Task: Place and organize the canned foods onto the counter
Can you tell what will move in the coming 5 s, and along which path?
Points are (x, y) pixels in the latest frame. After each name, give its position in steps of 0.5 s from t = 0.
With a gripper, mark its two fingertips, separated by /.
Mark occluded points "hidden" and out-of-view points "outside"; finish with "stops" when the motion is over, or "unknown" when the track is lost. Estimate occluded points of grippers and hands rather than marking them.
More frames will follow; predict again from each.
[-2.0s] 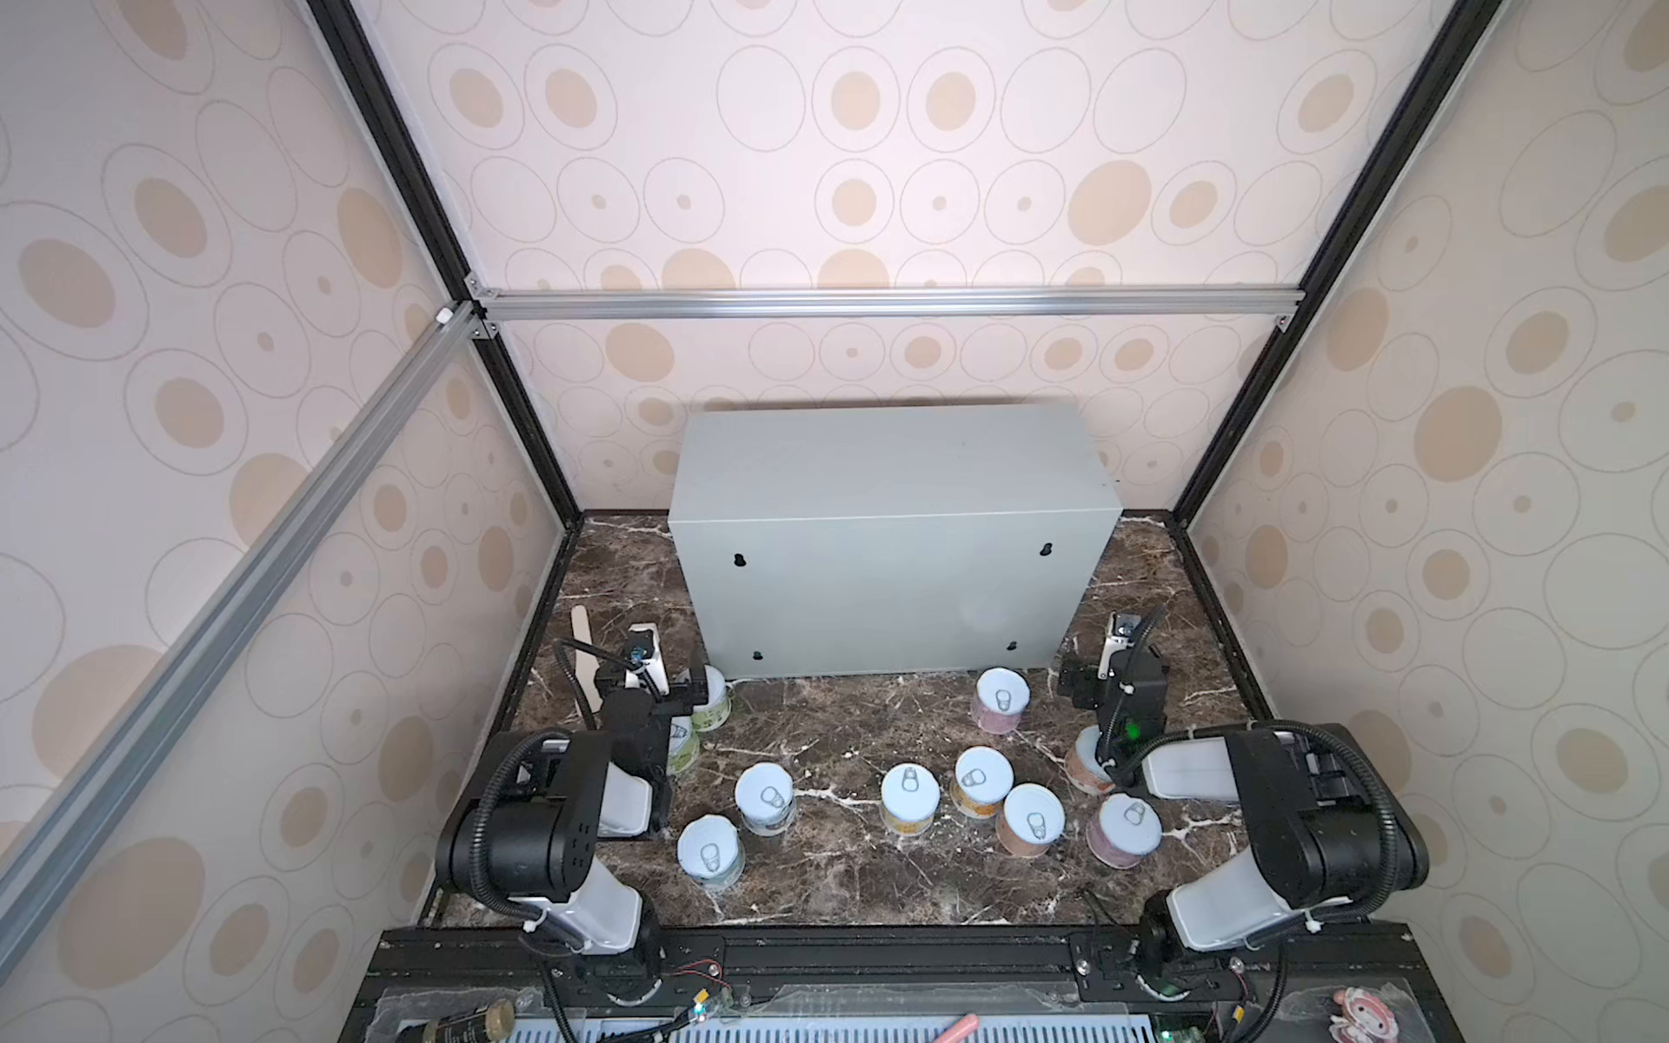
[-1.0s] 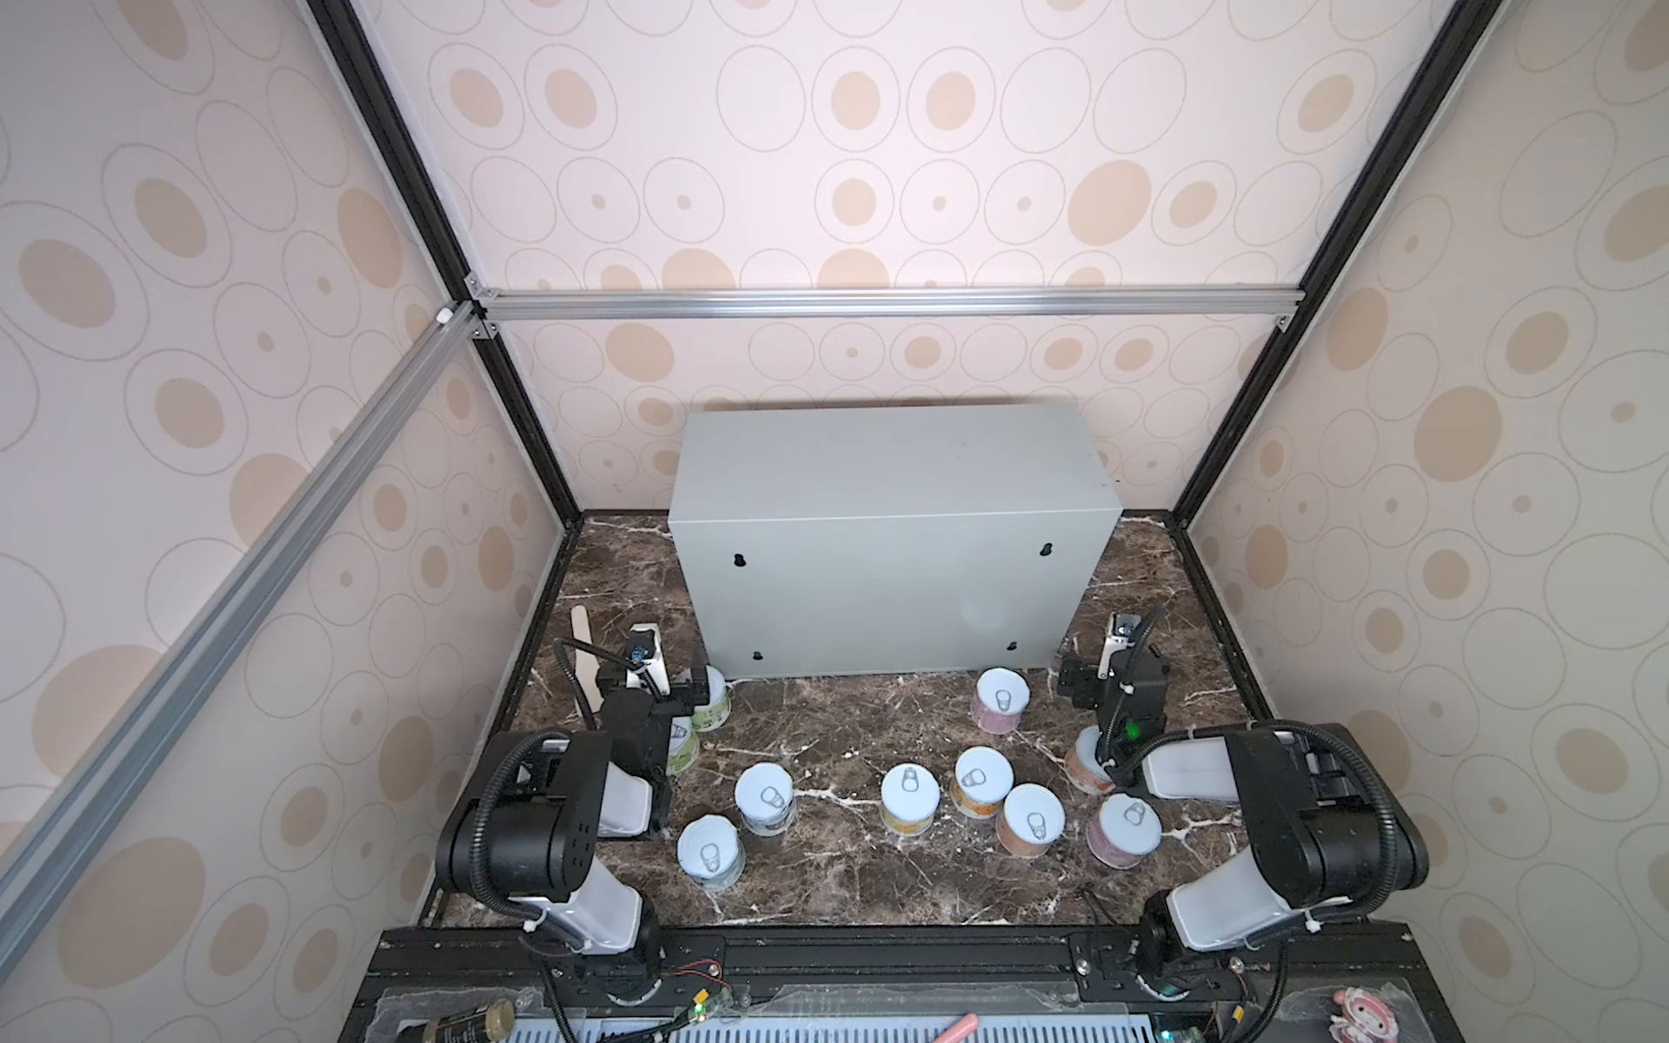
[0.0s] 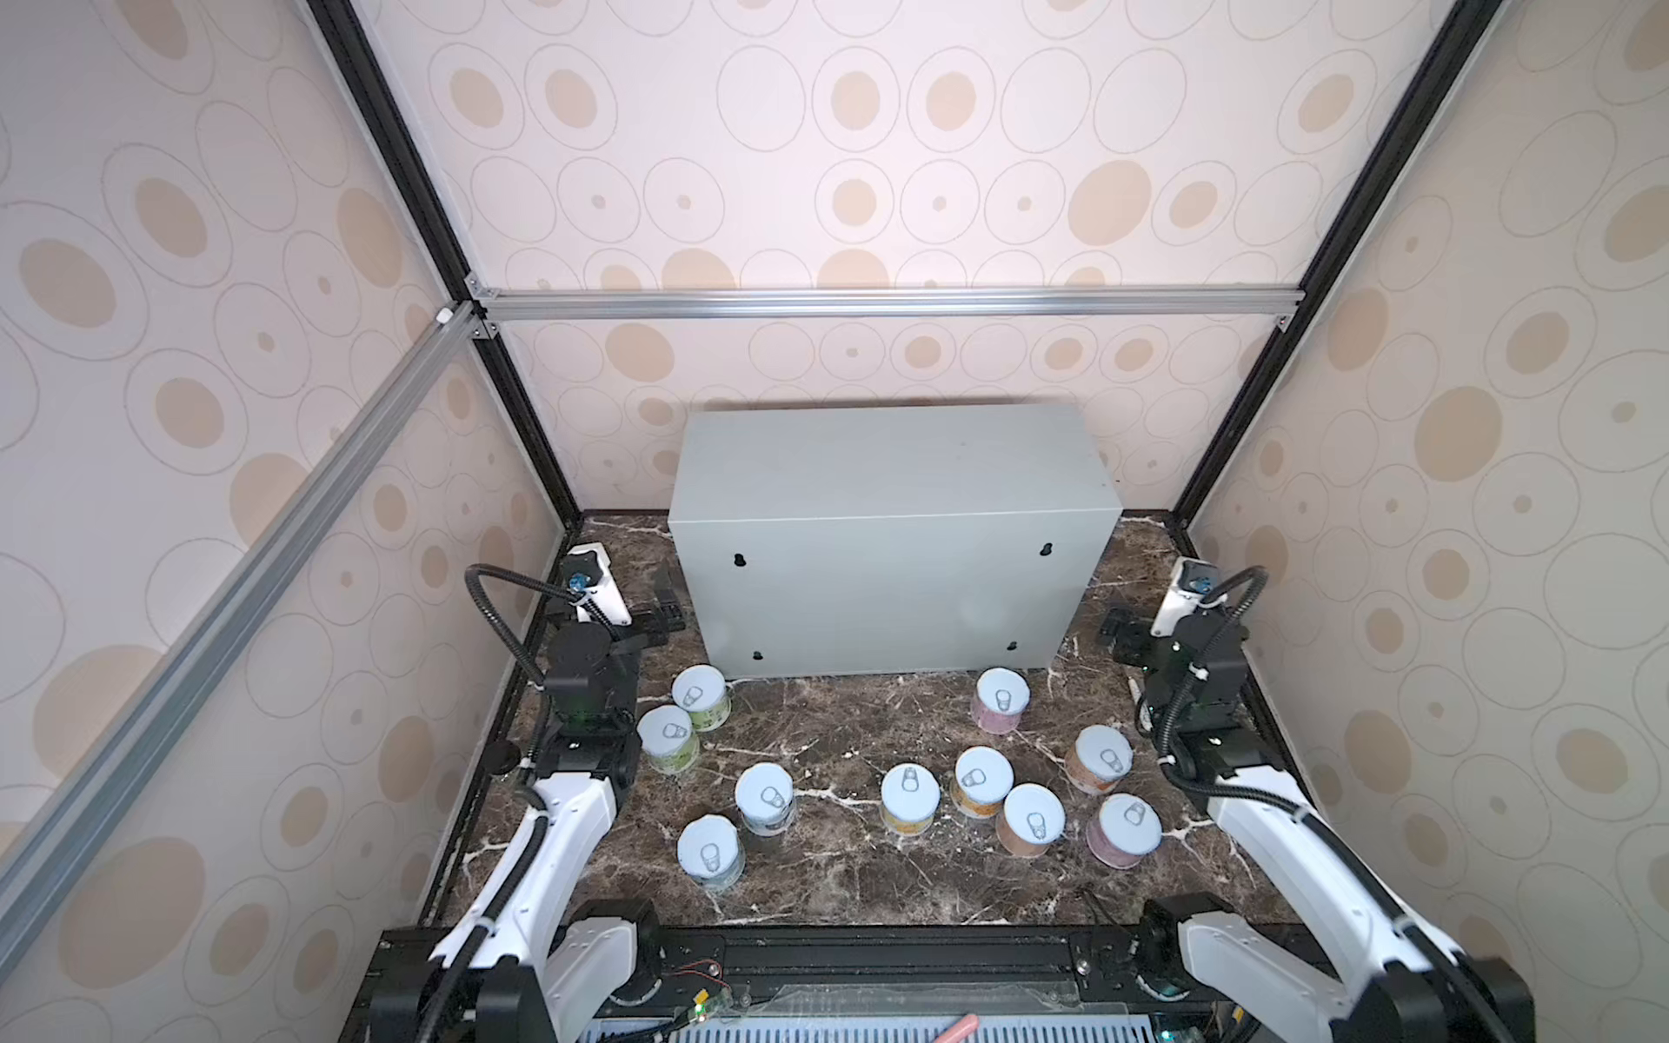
pink can: (999, 699) (999, 699) (999, 699) (999, 699) (999, 699) hidden hidden hidden hidden (1022, 690) (1034, 671)
robot's left gripper: (588, 574)/(665, 563) (678, 617)/(752, 617) (771, 691)/(843, 705) (784, 695)/(855, 705) (806, 689)/(872, 700) (807, 692)/(872, 704) (809, 694)/(874, 707) (810, 693)/(875, 706) (809, 689)/(873, 702) (804, 692)/(868, 706) (815, 682)/(880, 702)
robot's right gripper: (1125, 590)/(1201, 605) (1103, 680)/(1177, 688) (1022, 764)/(1089, 751) (978, 737)/(1045, 727) (963, 702)/(1026, 702) (961, 689)/(1022, 694) (961, 691)/(1016, 696) (969, 681)/(1015, 687) (980, 681)/(1028, 685) (995, 687)/(1045, 686) (1005, 670)/(1058, 661)

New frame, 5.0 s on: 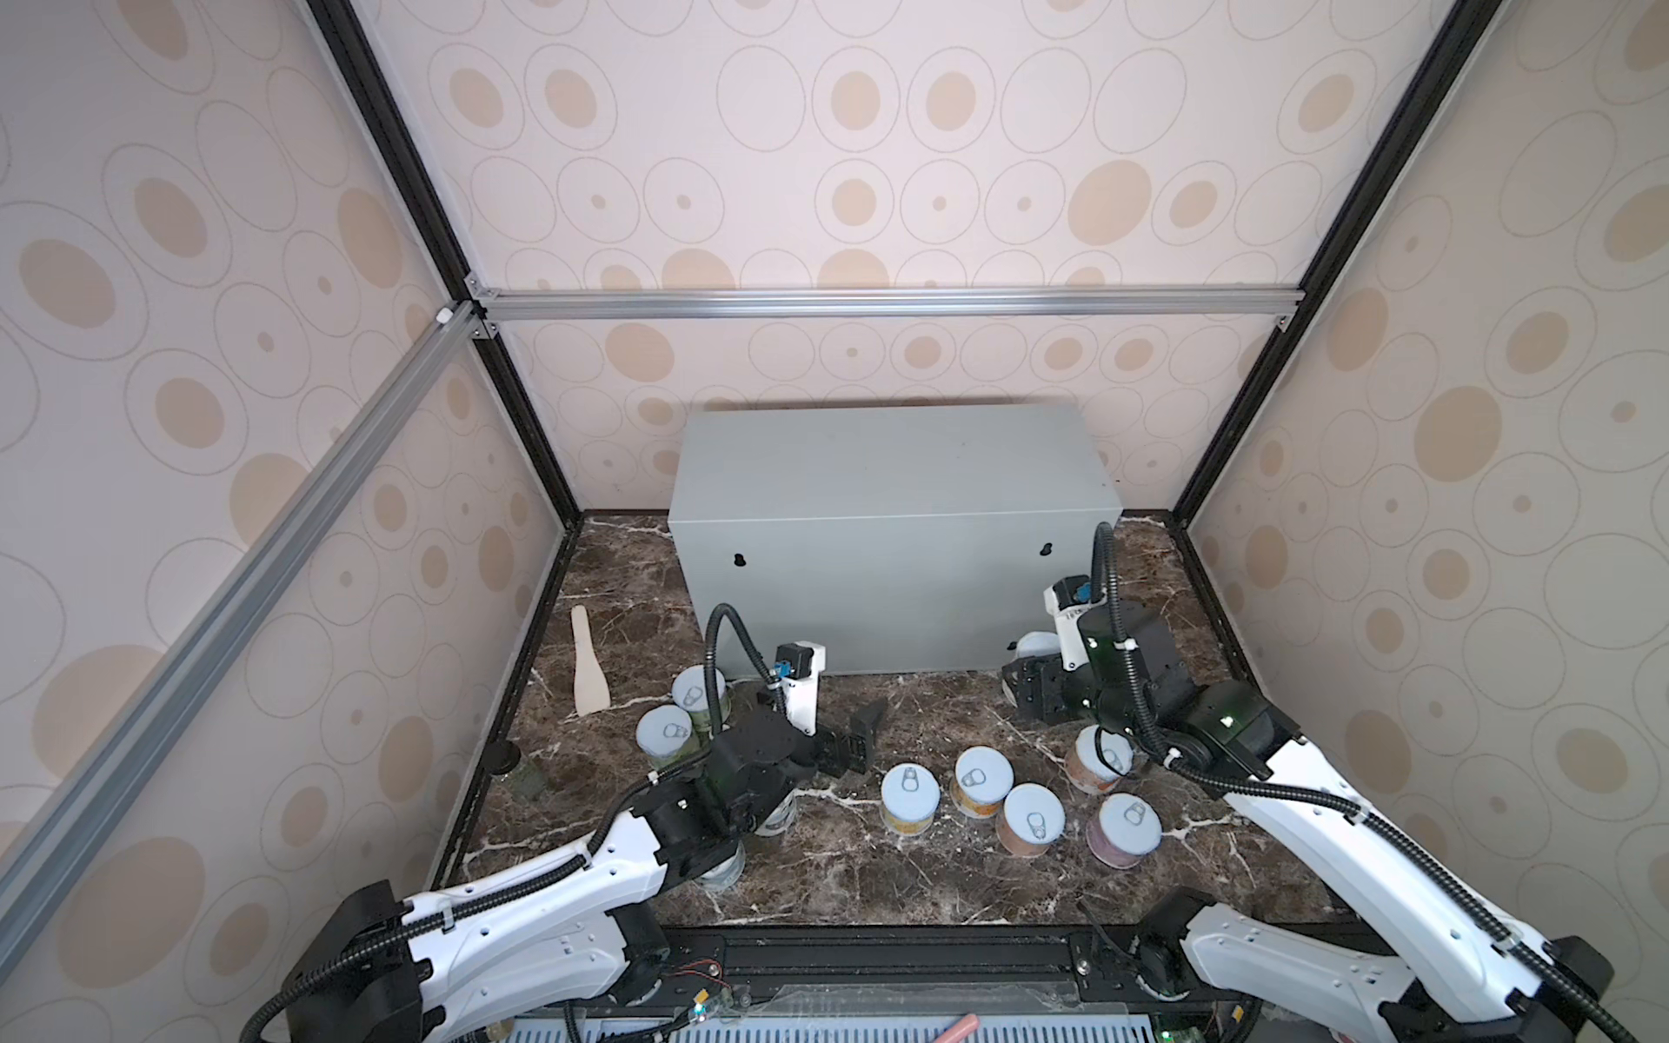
pink can: (1035, 670) (1056, 628) (1048, 539) (1038, 461) (1031, 459) (1028, 459) (1027, 459) (1027, 457) (1034, 444) (1042, 426) (1043, 421)
robot's left gripper: (818, 680)/(884, 701) (830, 651)/(896, 674) (827, 583)/(897, 604) (834, 586)/(905, 607) (826, 636)/(892, 655) (827, 641)/(892, 659) (811, 656)/(876, 672) (807, 669)/(870, 684) (811, 672)/(874, 688) (823, 678)/(885, 693) (828, 677)/(890, 692)
robot's right gripper: (1006, 668)/(1059, 658) (1021, 631)/(1077, 615) (1008, 539)/(1068, 522) (1004, 460)/(1064, 449) (998, 457)/(1054, 449) (988, 452)/(1060, 440) (1011, 454)/(1088, 444) (1006, 455)/(1072, 451) (1014, 448)/(1067, 447) (1024, 422)/(1074, 423) (1020, 420)/(1073, 420)

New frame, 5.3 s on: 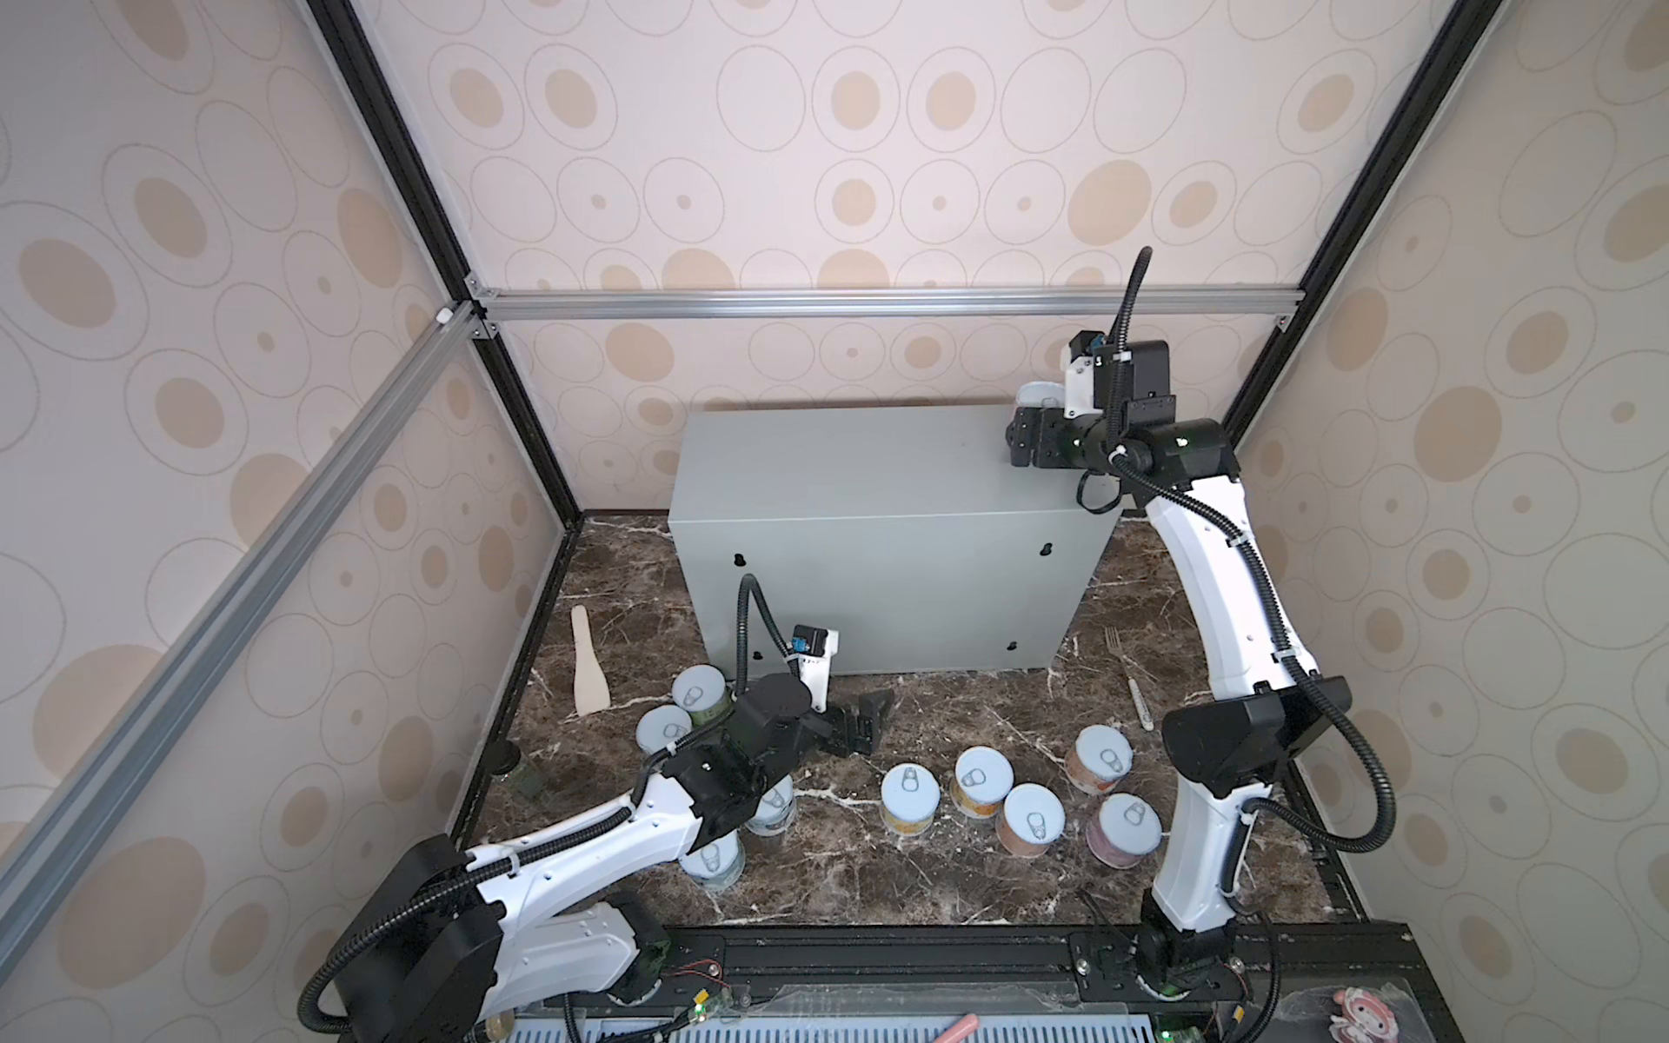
pink can: (1124, 832) (1124, 832) (1124, 832) (1124, 832) (1124, 832) (1122, 832) (1121, 832) (1114, 830) (1083, 812) (1043, 777) (1042, 776)
robot's left gripper: (829, 678)/(890, 694) (830, 671)/(892, 690) (859, 668)/(921, 701) (879, 691)/(939, 727) (880, 709)/(938, 744) (877, 723)/(934, 759) (872, 726)/(928, 763) (869, 730)/(925, 766) (865, 729)/(920, 766) stops
robot's right gripper: (1014, 422)/(1079, 423) (1038, 416)/(1112, 416) (1079, 522)/(1158, 524) (1111, 651)/(1189, 669) (1135, 726)/(1206, 768) (1114, 766)/(1181, 810) (1095, 772)/(1163, 812) (1094, 789)/(1160, 831) (1040, 777)/(1107, 808) (996, 758)/(1063, 773) (1004, 772)/(1070, 783)

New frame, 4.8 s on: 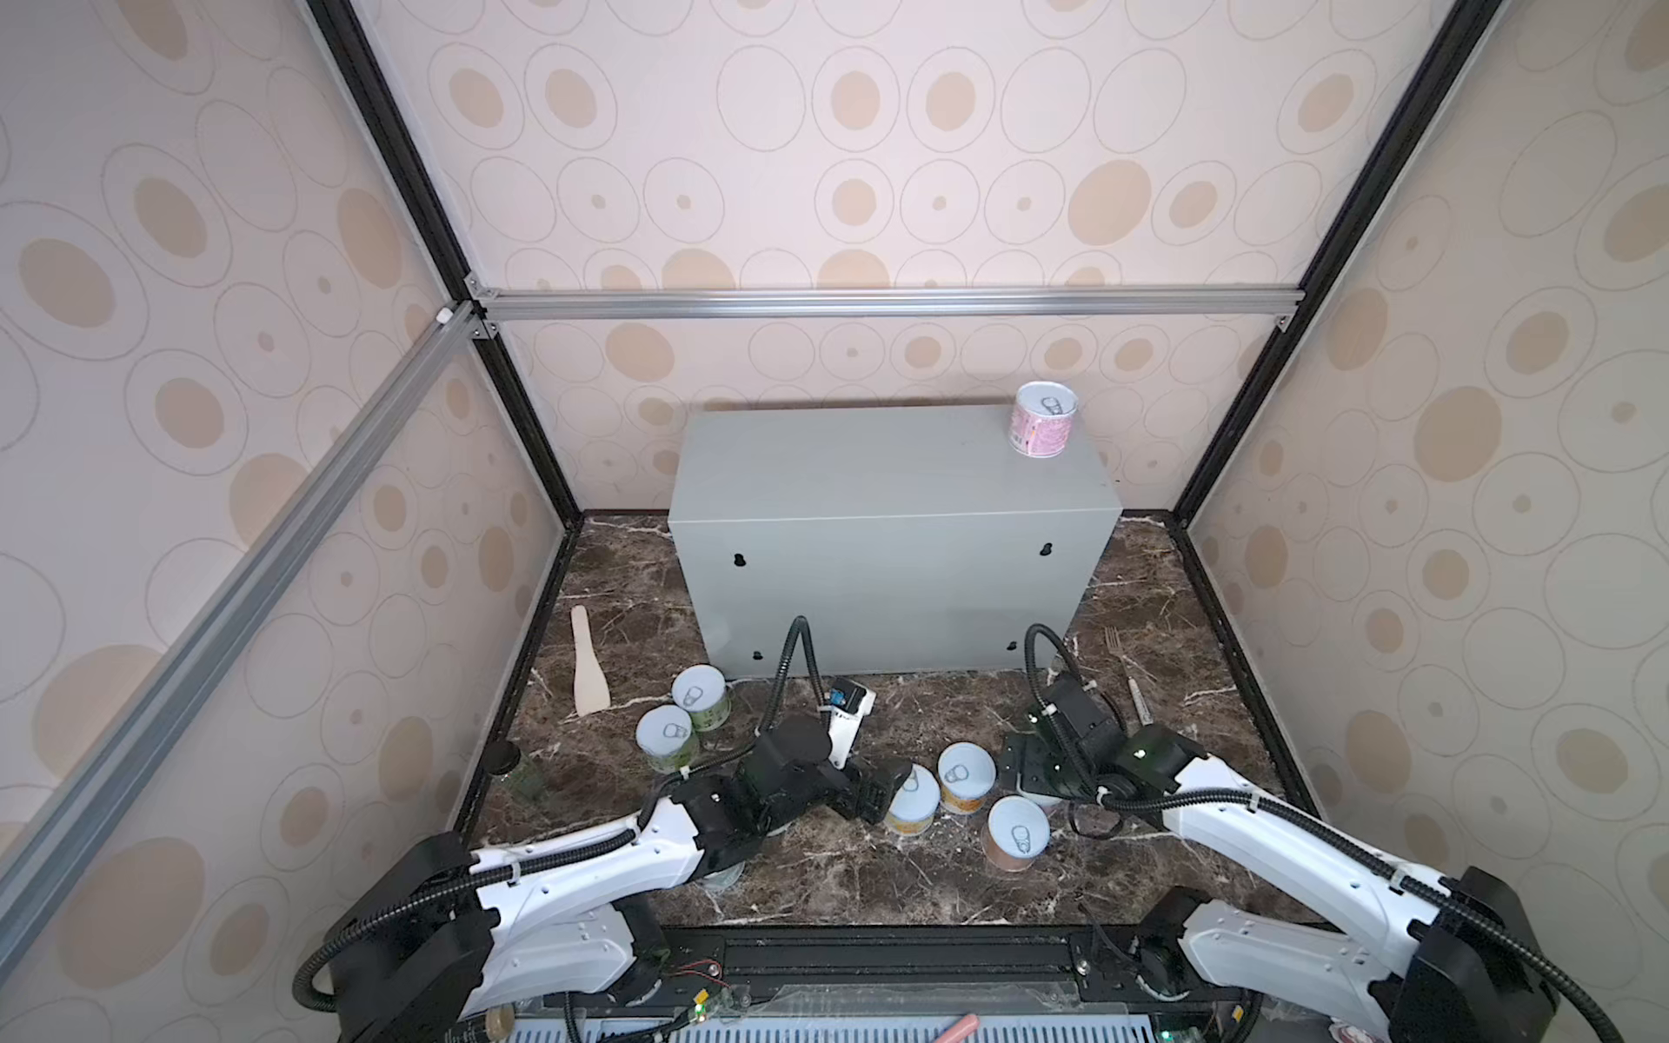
pink can: (1043, 777) (1040, 774) (1025, 756) (1019, 738) stops
robot's left gripper: (853, 733)/(909, 770) (860, 726)/(917, 763) (861, 726)/(918, 763) (875, 714)/(933, 752) (915, 700)/(967, 743) (958, 694)/(1004, 742) (984, 698)/(1027, 747) (1012, 699)/(1052, 748) (1014, 694)/(1055, 741) (989, 705)/(1029, 752) (971, 716)/(1005, 757)
robot's right gripper: (1000, 757)/(1067, 770) (1005, 775)/(1064, 783) (995, 759)/(1044, 760) (990, 721)/(1038, 721) (992, 704)/(1054, 706) (1054, 674)/(1120, 690) (1073, 680)/(1136, 700) (1097, 675)/(1159, 699) stops

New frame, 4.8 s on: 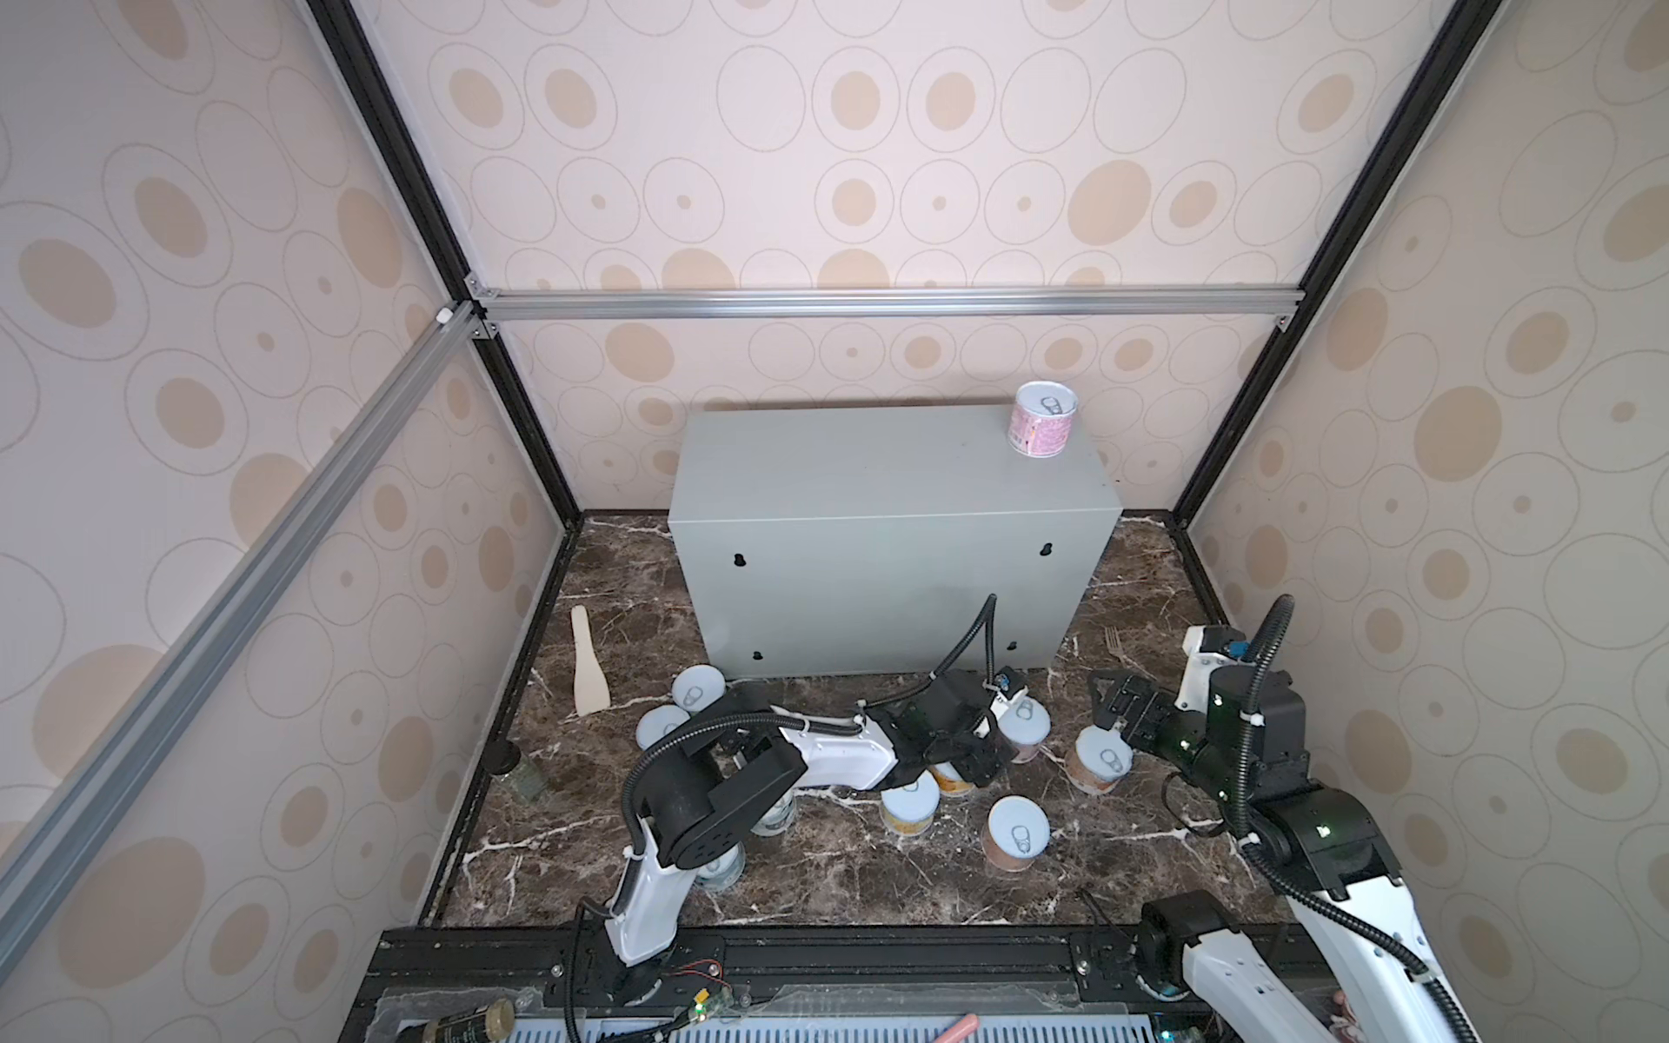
pink can: (1020, 727) (1020, 727) (1022, 727) (1024, 727) (1025, 727) (1024, 726) (1012, 718) (986, 702) (960, 686) (957, 654) (1027, 574)
robot's left gripper: (980, 712)/(1016, 755) (968, 713)/(1006, 762) (997, 709)/(1031, 763) (1008, 705)/(1042, 756) (1017, 700)/(1051, 749) (1026, 697)/(1056, 737) (1021, 693)/(1051, 733) (1009, 658)/(1045, 701) (958, 651)/(998, 697) (946, 622)/(991, 669) (1004, 541)/(1056, 584)
robot's right gripper: (1096, 674)/(1159, 699) (1096, 675)/(1160, 699) (1097, 675)/(1160, 699) (1096, 675)/(1160, 699) (1094, 677)/(1158, 701) (1094, 677)/(1157, 701) (1094, 680)/(1156, 702) (1104, 681)/(1165, 698) (1105, 692)/(1167, 706) (1083, 693)/(1142, 714) (1069, 691)/(1127, 712)

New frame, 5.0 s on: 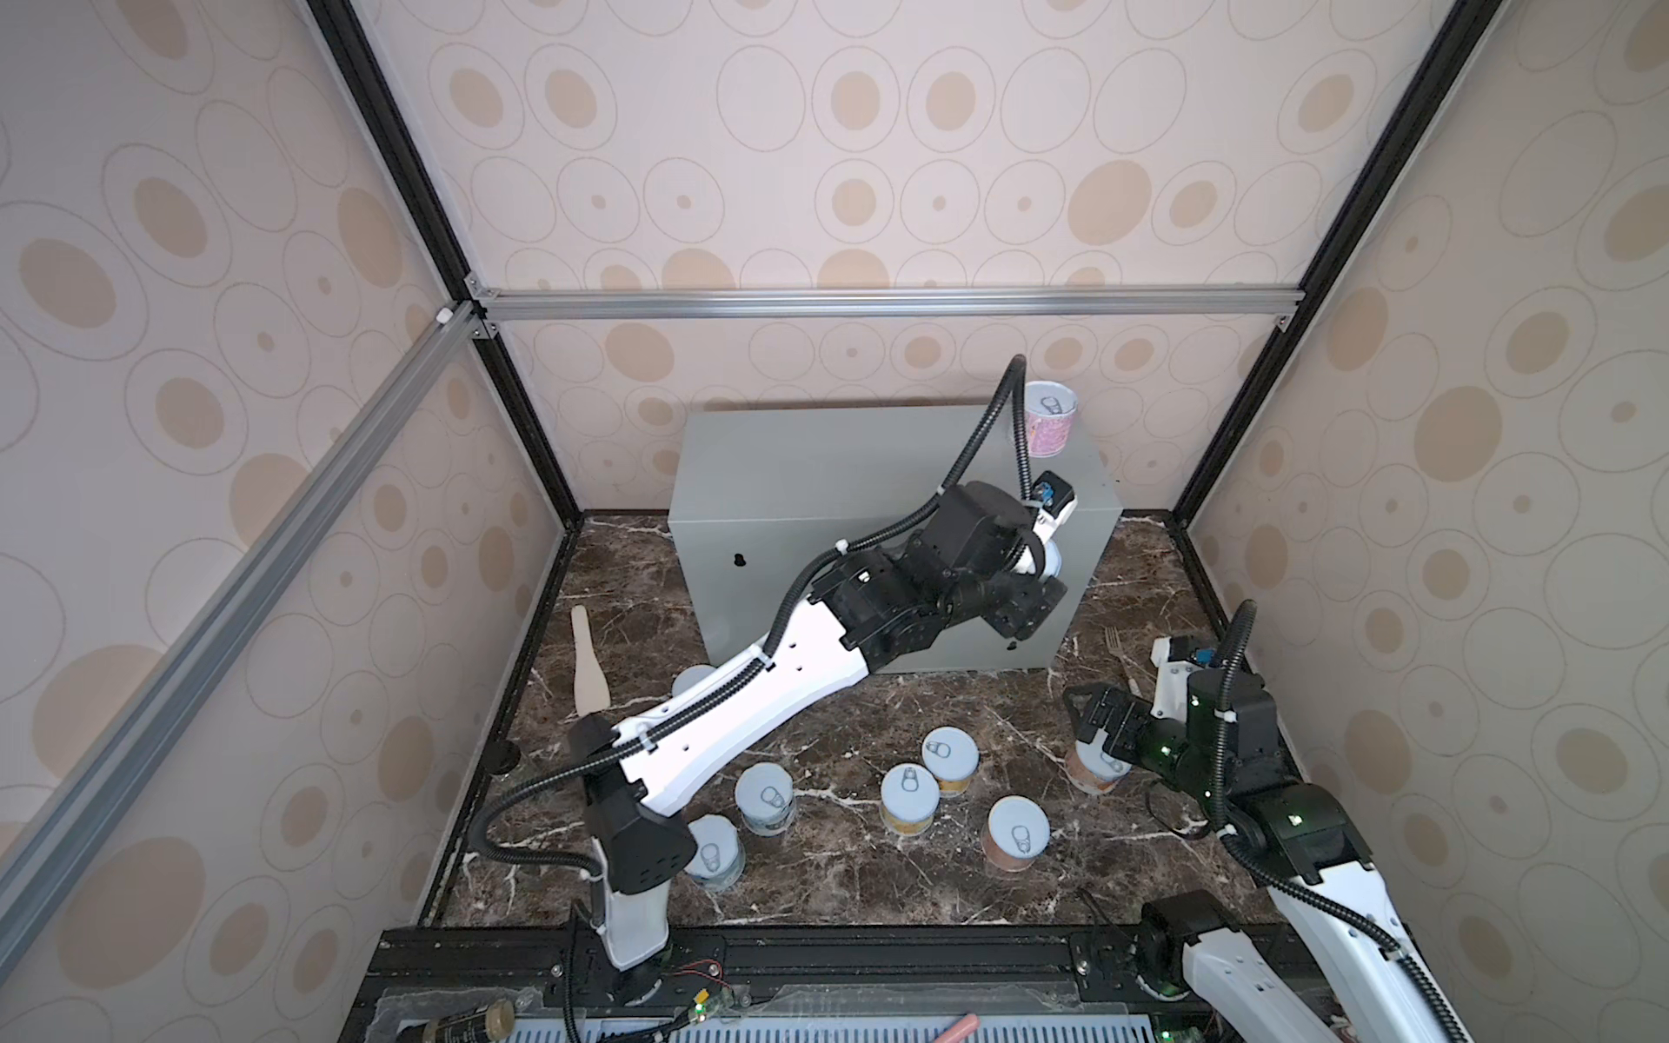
pink can: (1027, 574) (1027, 525) (1026, 496) (1007, 475) (1003, 467) (998, 465) (996, 464) (997, 464) (1000, 464) (1014, 465) (1038, 466)
robot's left gripper: (1004, 541)/(1056, 584) (1006, 481)/(1061, 514) (998, 458)/(1054, 487) (980, 435)/(1035, 459) (973, 435)/(1041, 463) (966, 412)/(1041, 444) (905, 416)/(951, 431) (901, 459)/(942, 472) (923, 461)/(965, 472) (940, 452)/(981, 460) (968, 446)/(1010, 454)
robot's right gripper: (1069, 691)/(1127, 712) (1063, 699)/(1119, 719) (1059, 702)/(1114, 721) (1056, 707)/(1111, 726) (1054, 707)/(1110, 726) (1053, 707)/(1108, 726) (1055, 712)/(1111, 731) (1054, 713)/(1109, 732) (1054, 711)/(1109, 730) (1056, 708)/(1107, 725) (1065, 667)/(1103, 680)

